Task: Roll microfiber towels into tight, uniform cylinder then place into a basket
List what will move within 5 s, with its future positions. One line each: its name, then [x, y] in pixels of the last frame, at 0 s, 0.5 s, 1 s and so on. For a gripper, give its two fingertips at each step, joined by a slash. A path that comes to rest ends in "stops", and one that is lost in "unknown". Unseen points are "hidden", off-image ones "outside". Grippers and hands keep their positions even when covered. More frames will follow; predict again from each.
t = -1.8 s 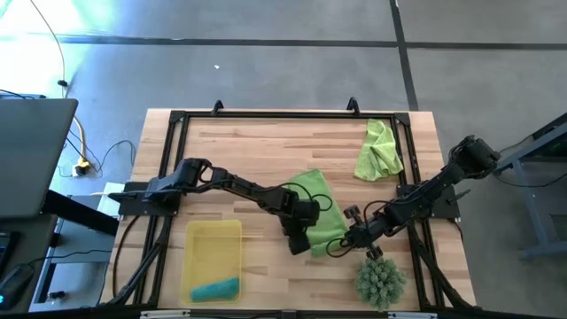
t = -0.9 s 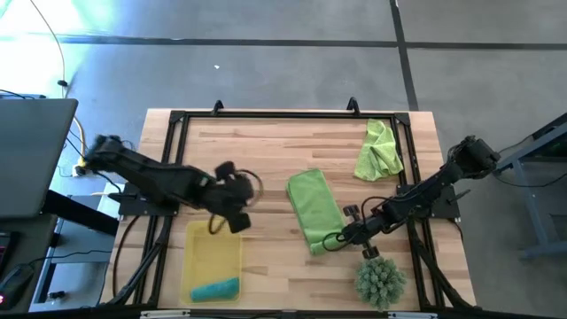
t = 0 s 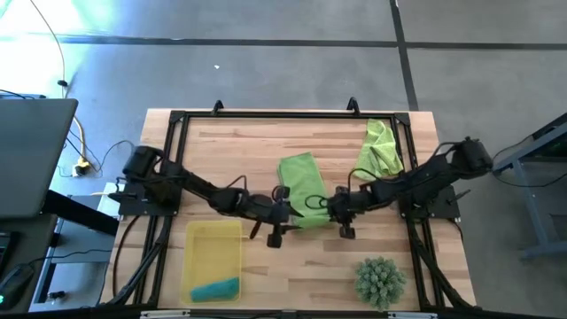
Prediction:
green microfiber towel: [304, 191] [304, 188] [301, 190] [298, 194] [295, 197] [294, 197] [295, 198] [296, 200] [301, 200] stops
robot's left gripper: [304, 218]/[303, 227] [301, 216]/[300, 225] [296, 213]/[296, 222] [294, 218]/[295, 224] [296, 233]/[296, 234] [294, 233]/[295, 233] [294, 233]/[294, 234] [288, 232]/[289, 236] [297, 232]/[296, 238] [298, 224]/[299, 234] [296, 219]/[298, 227]

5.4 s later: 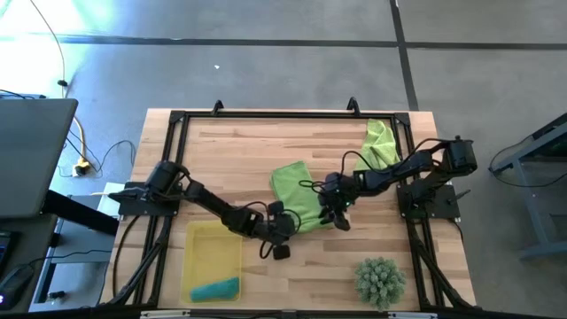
robot's right gripper: [320, 223]/[318, 218] [325, 228]/[320, 222] [325, 224]/[321, 218] [324, 223]/[320, 215] [323, 218]/[322, 214] [326, 225]/[326, 224] [326, 228]/[326, 227] [325, 228]/[325, 228] [322, 228]/[321, 223] [325, 233]/[321, 227] [320, 225]/[317, 219]

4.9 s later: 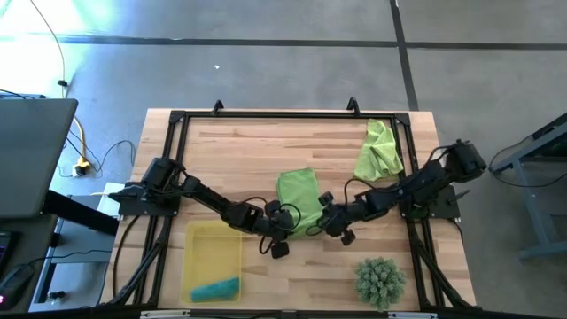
robot's left gripper: [290, 232]/[291, 234] [290, 231]/[291, 233] [291, 230]/[291, 233] [286, 228]/[287, 230] [288, 236]/[289, 243] [296, 226]/[296, 236] [293, 231]/[294, 236] [293, 243]/[294, 243] [294, 237]/[294, 237] [294, 237]/[294, 238] [288, 235]/[290, 240]
robot's right gripper: [321, 226]/[317, 220] [323, 225]/[320, 219] [325, 225]/[321, 217] [324, 221]/[324, 220] [328, 231]/[328, 231] [327, 227]/[327, 227] [326, 226]/[326, 226] [329, 225]/[326, 218] [327, 229]/[322, 223] stops

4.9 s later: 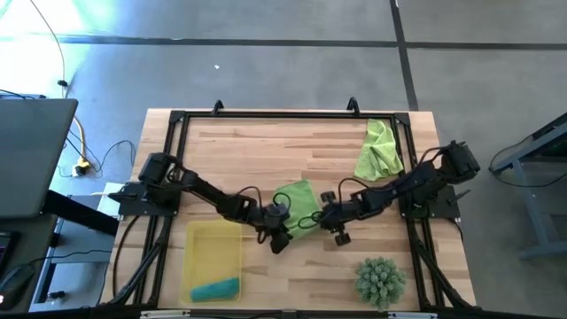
robot's left gripper: [290, 236]/[291, 241] [288, 226]/[288, 233] [294, 229]/[294, 237] [297, 225]/[296, 236] [292, 230]/[292, 237] [289, 233]/[290, 236] [289, 231]/[290, 234] [290, 232]/[291, 236] [286, 230]/[287, 236] [282, 225]/[282, 232] [293, 221]/[294, 229]
robot's right gripper: [322, 227]/[321, 221] [326, 232]/[326, 232] [324, 227]/[324, 227] [321, 225]/[321, 225] [318, 224]/[317, 223] [325, 214]/[323, 207] [321, 224]/[318, 216] [318, 223]/[315, 215] [317, 220]/[316, 217] [319, 226]/[319, 226] [317, 219]/[317, 219]

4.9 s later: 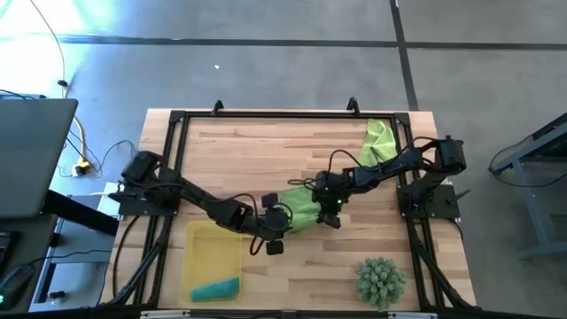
robot's right gripper: [318, 221]/[318, 220] [316, 217]/[316, 217] [317, 217]/[316, 214] [321, 221]/[317, 213] [321, 219]/[317, 211] [320, 218]/[317, 209] [321, 218]/[320, 217] [322, 217]/[322, 217] [319, 215]/[319, 214] [317, 209]/[315, 203] [321, 206]/[317, 198]

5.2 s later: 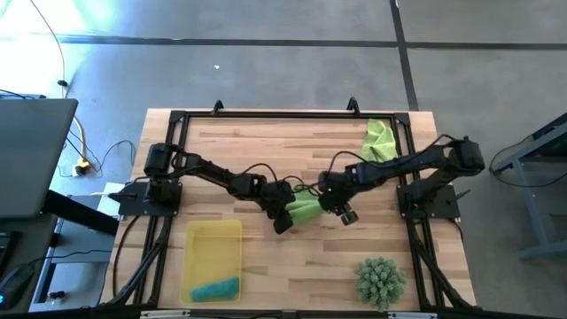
robot's right gripper: [329, 212]/[325, 205] [319, 217]/[315, 209] [320, 216]/[315, 205] [319, 214]/[315, 202] [320, 205]/[318, 193] [321, 217]/[318, 205] [321, 215]/[318, 203] [316, 221]/[312, 210] [315, 215]/[312, 207] [314, 211]/[314, 210] [318, 223]/[318, 223]

